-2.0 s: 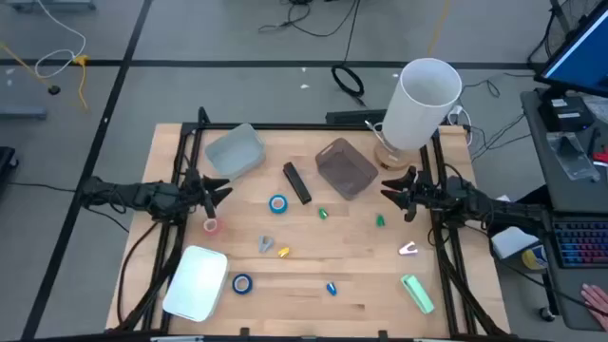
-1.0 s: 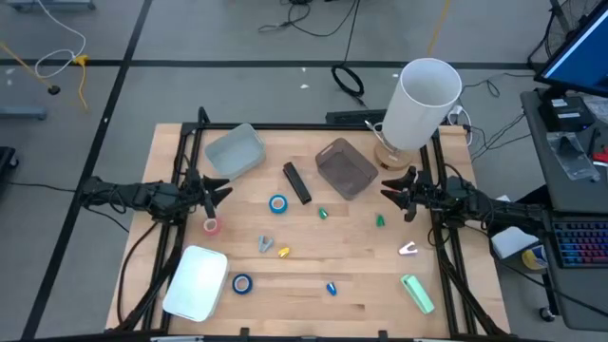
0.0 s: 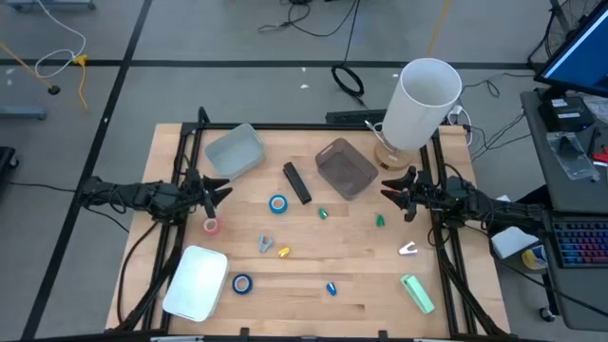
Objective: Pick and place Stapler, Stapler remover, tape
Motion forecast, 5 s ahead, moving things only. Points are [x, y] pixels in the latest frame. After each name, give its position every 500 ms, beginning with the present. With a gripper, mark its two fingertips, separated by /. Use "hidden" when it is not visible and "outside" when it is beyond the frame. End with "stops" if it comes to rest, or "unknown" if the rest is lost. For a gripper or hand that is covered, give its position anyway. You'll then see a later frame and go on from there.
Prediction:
robot's right gripper: [380, 192]/[381, 185] [380, 191]/[381, 184] [381, 189]/[382, 182] [386, 183]/[386, 176] [396, 195]/[390, 192] [387, 219]/[382, 218] [407, 288]/[412, 288] [429, 311]/[436, 310] [435, 305]/[440, 303] [428, 300]/[431, 298] [424, 304]/[432, 301]

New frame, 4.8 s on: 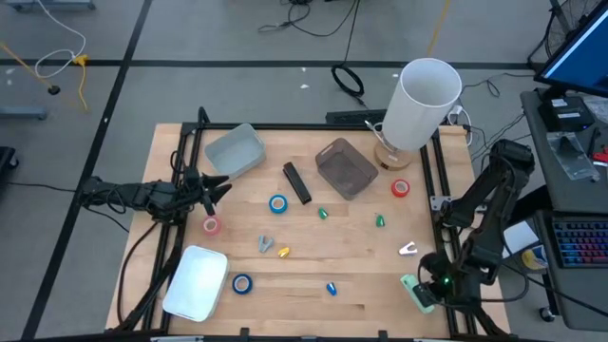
mint green stapler: [418, 294] [418, 294] [418, 294] [418, 294] [417, 294] [416, 295] [415, 295] [415, 295] [415, 295] [415, 297] [398, 285]
robot's right gripper: [425, 302]/[430, 299] [426, 302]/[436, 298] [423, 299]/[432, 295] [423, 299]/[432, 295] [418, 297]/[428, 293] [413, 299]/[422, 294] [414, 303]/[424, 298] [417, 306]/[426, 301] [417, 305]/[426, 300] [420, 310]/[426, 307] [399, 298]/[404, 296]

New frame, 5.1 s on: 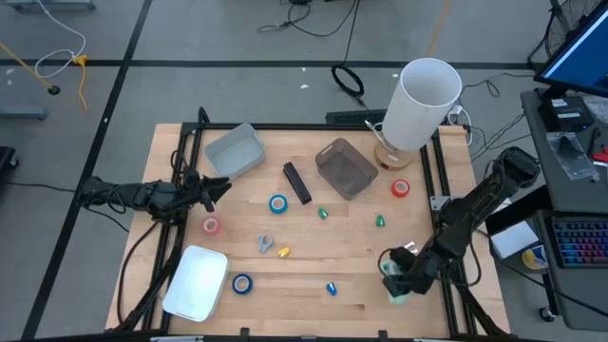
mint green stapler: [394, 282] [361, 263] [337, 247] [313, 237] [288, 224] [279, 198] [276, 184] [274, 175] [272, 173] [269, 171] [267, 170]
robot's left gripper: [229, 179]/[233, 184] [230, 181]/[232, 182] [230, 181]/[232, 182] [230, 181]/[232, 183] [233, 182]/[233, 187] [245, 189]/[244, 196] [251, 188]/[250, 197] [259, 194]/[260, 208] [257, 193]/[262, 207] [259, 189]/[267, 200] [257, 188]/[266, 197]
robot's right gripper: [393, 294]/[398, 292] [358, 275]/[362, 273] [335, 258]/[338, 257] [308, 248]/[310, 246] [285, 236]/[288, 233] [274, 208]/[278, 204] [272, 183]/[277, 180] [268, 185]/[272, 184] [265, 178]/[269, 179] [263, 181]/[266, 182] [260, 180]/[264, 181]

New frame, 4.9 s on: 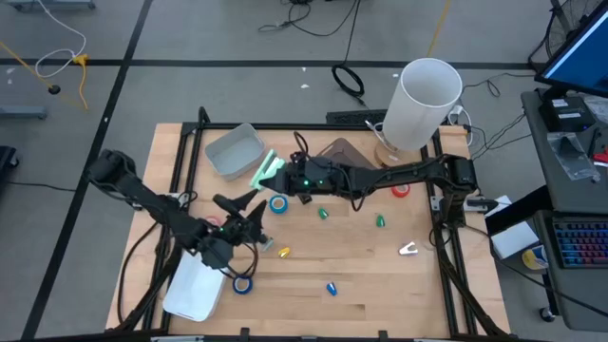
mint green stapler: [267, 170] [266, 168] [266, 165] [267, 163] [265, 161] [264, 161] [261, 160] [251, 156] [241, 151] [233, 148] [233, 147]
robot's left gripper: [258, 189]/[267, 199] [257, 187]/[267, 196] [258, 176]/[267, 185] [259, 169]/[265, 175] [259, 170]/[265, 176] [259, 173]/[264, 178] [255, 168]/[261, 173] [237, 154]/[244, 159] [229, 153]/[236, 159] [230, 150]/[236, 155] [229, 142]/[234, 147]
robot's right gripper: [261, 180]/[264, 181] [260, 179]/[263, 180] [259, 176]/[262, 178] [259, 176]/[262, 178] [258, 177]/[262, 179] [257, 177]/[263, 178] [258, 181]/[263, 181] [267, 193]/[273, 192] [284, 212]/[288, 202] [311, 212]/[313, 203] [339, 206]/[338, 199]

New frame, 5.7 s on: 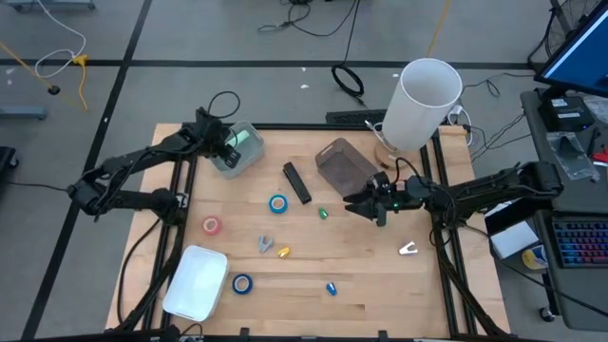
robot's left gripper: [228, 146]/[233, 150] [221, 147]/[231, 154] [220, 139]/[231, 146] [253, 155]/[258, 163] [263, 178]/[269, 187] [264, 190]/[270, 198] [260, 181]/[265, 190] [243, 177]/[247, 188] [238, 178]/[241, 190] stops
robot's right gripper: [344, 206]/[343, 200] [344, 206]/[343, 200] [344, 206]/[343, 200] [344, 206]/[343, 200] [344, 206]/[343, 200] [349, 203]/[344, 196] [339, 218]/[336, 205] [305, 221]/[309, 207] [288, 205]/[295, 193] [288, 196]/[297, 188] [295, 194]/[304, 186]

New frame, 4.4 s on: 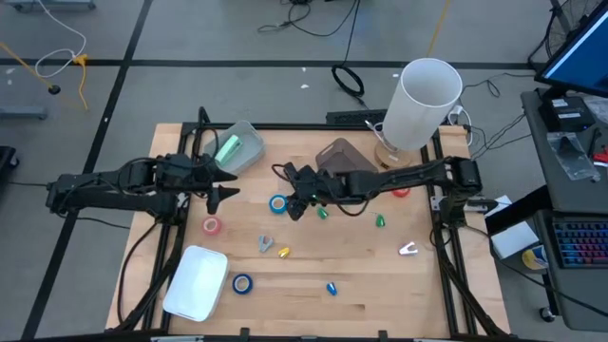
robot's right gripper: [287, 197]/[296, 189] [295, 193]/[304, 185] [290, 195]/[298, 188] [288, 197]/[300, 186] [289, 196]/[302, 187] [291, 198]/[303, 189] [294, 199]/[306, 190] [294, 196]/[307, 188] [295, 194]/[308, 185] [295, 205]/[307, 197] [290, 200]/[303, 192]

